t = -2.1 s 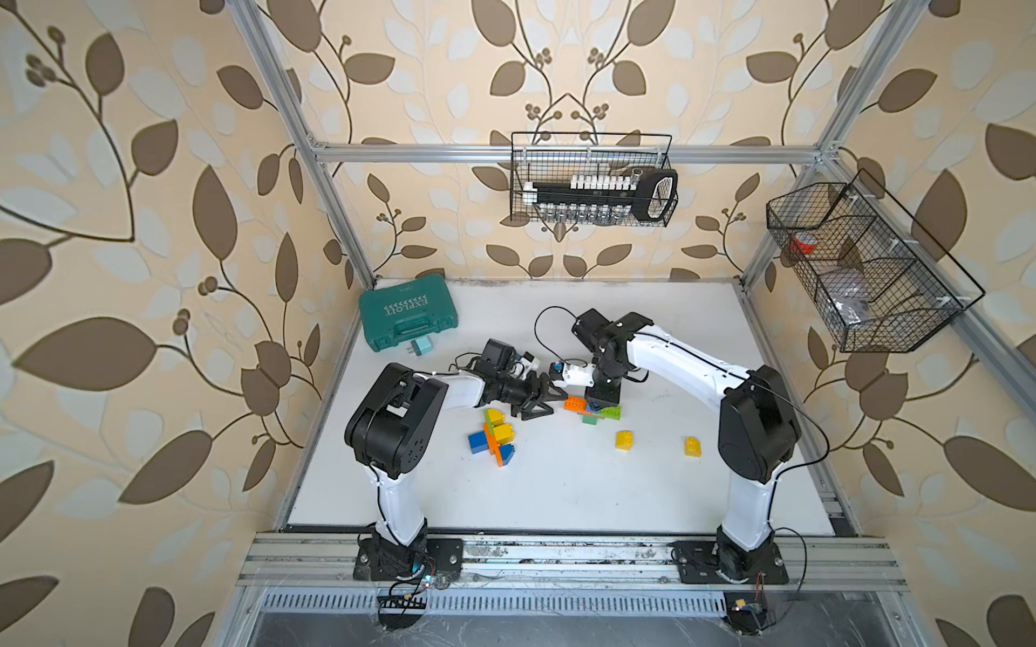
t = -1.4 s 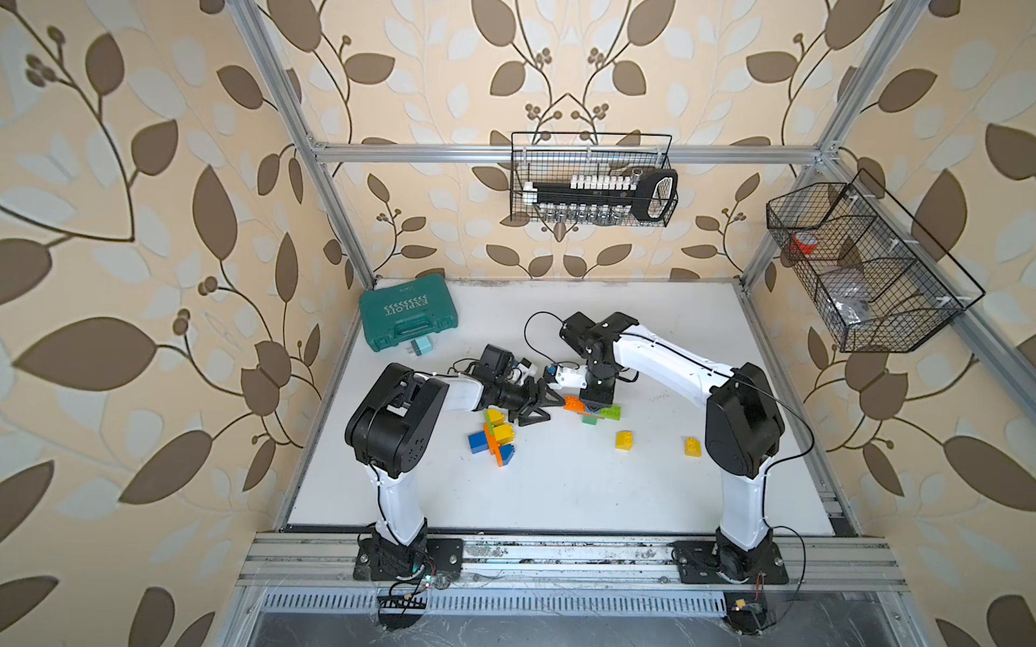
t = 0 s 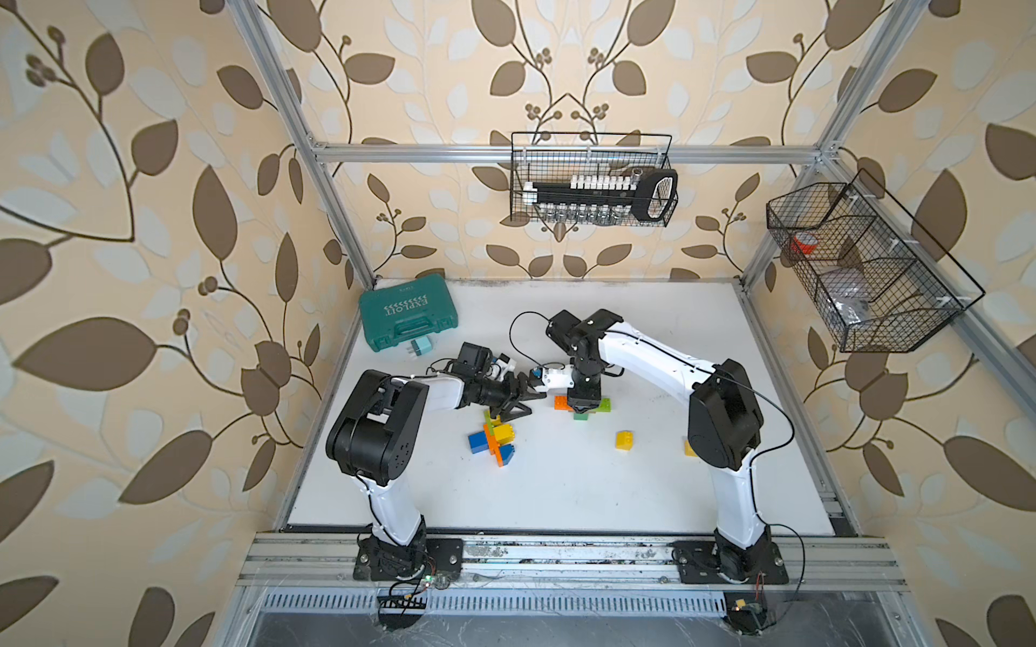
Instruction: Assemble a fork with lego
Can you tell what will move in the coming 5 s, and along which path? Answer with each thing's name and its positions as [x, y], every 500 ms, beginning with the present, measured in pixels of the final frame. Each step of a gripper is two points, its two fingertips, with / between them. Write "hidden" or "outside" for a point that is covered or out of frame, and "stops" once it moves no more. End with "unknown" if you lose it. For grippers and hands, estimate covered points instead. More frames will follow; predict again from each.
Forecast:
yellow lego brick: [693, 446] [693, 446] [693, 446] [693, 446] [693, 446] [683, 444] [661, 416] [651, 400] [651, 404] [651, 414] hidden
robot's right gripper: [579, 412]/[579, 392] [604, 389]/[614, 363] [624, 368]/[655, 343] [648, 395]/[684, 393] [673, 436]/[712, 440] [673, 442]/[689, 446] [651, 410]/[665, 415] [635, 387]/[660, 392] [624, 389]/[646, 389] [633, 405]/[657, 400] [635, 417]/[653, 410]

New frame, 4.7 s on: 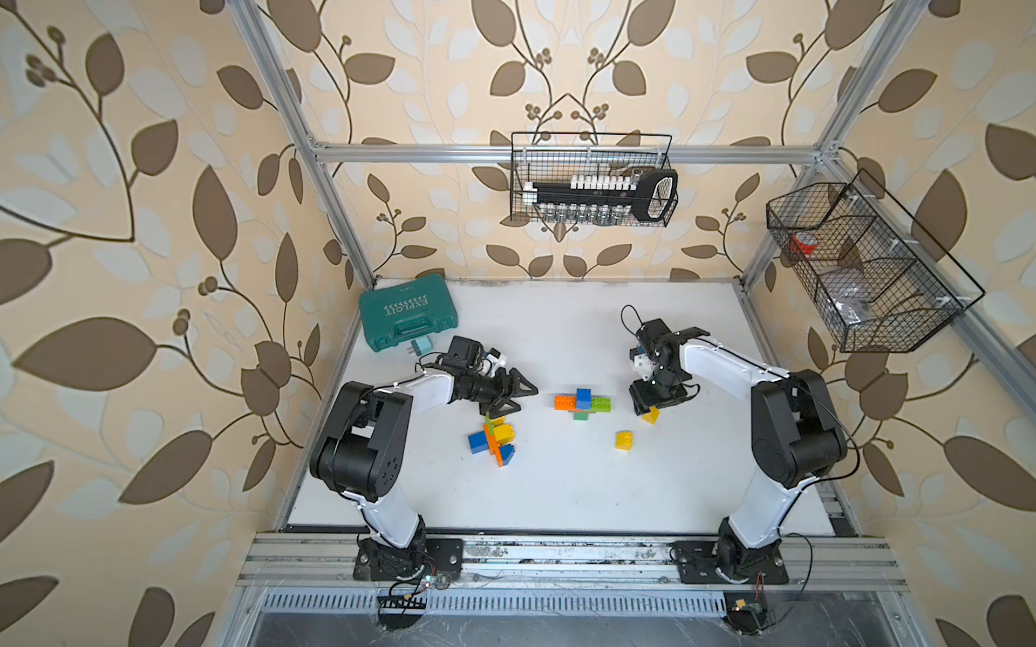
yellow lego brick: [651, 414] hidden hidden [644, 416] [644, 416] hidden hidden [615, 401] stops
robot's left gripper: [520, 407]/[536, 391] [520, 407]/[536, 392] [520, 407]/[536, 392] [520, 407]/[536, 391] [521, 407]/[537, 392] [534, 405]/[550, 391] [558, 408]/[570, 396] [563, 409]/[573, 397] [569, 411]/[576, 402] [571, 407]/[577, 400] [572, 403]/[579, 397]
robot's right gripper: [637, 413]/[660, 406] [638, 425]/[652, 418] [638, 423]/[655, 416] [638, 421]/[651, 415] [636, 411]/[647, 406] [629, 389]/[638, 382] [610, 398]/[614, 386] [614, 407]/[615, 395] [610, 406]/[610, 394] stops

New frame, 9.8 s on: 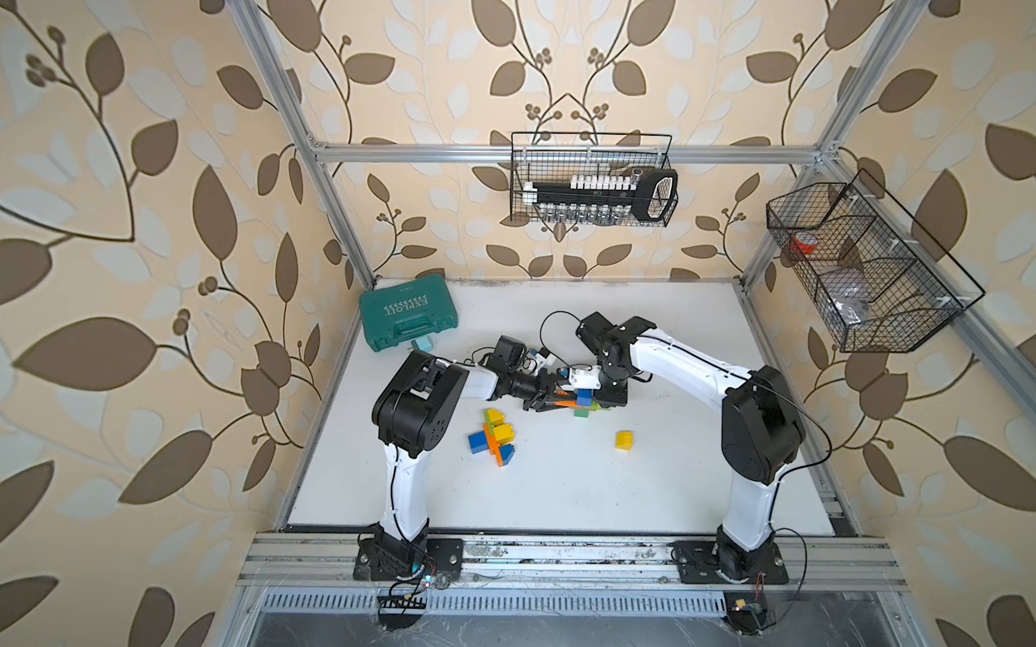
robot's left gripper: [569, 405]/[576, 398] [568, 405]/[576, 398] [568, 406]/[577, 397] [565, 403]/[576, 391] [534, 389]/[547, 378] [552, 404]/[571, 410] [600, 428]/[615, 449] [616, 426]/[626, 453] [622, 432]/[627, 454] stops
robot's right gripper: [603, 406]/[604, 394] [603, 406]/[604, 394] [596, 404]/[597, 389] [594, 402]/[596, 386] [608, 404]/[622, 370] [635, 375]/[673, 361] [660, 373]/[693, 383] [659, 381]/[688, 395] stops

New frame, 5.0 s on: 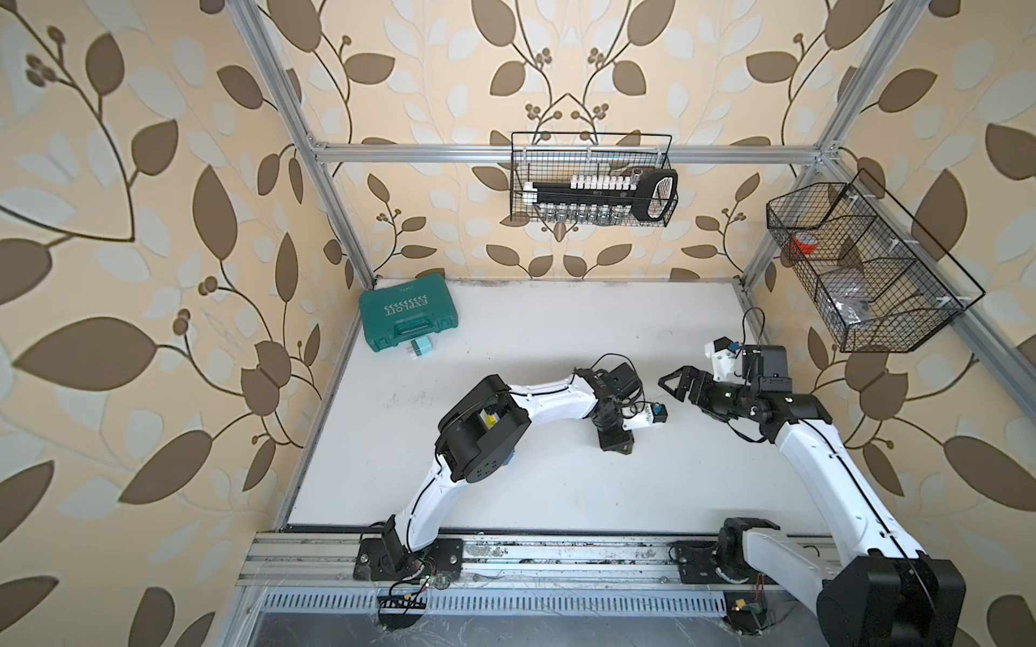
yellow lego brick: [625, 445] hidden hidden [548, 391] stops
robot's left gripper: [625, 440]/[627, 451] [602, 444]/[604, 457] [543, 390]/[546, 402] [549, 389]/[550, 401] [554, 392]/[555, 403] stops
robot's right gripper: [660, 382]/[689, 397] [658, 381]/[685, 399] [616, 387]/[636, 408] [599, 389]/[611, 406] [598, 392]/[606, 406] [596, 392]/[605, 404] [594, 390]/[604, 401] [598, 385]/[609, 399] [599, 389]/[610, 404] stops

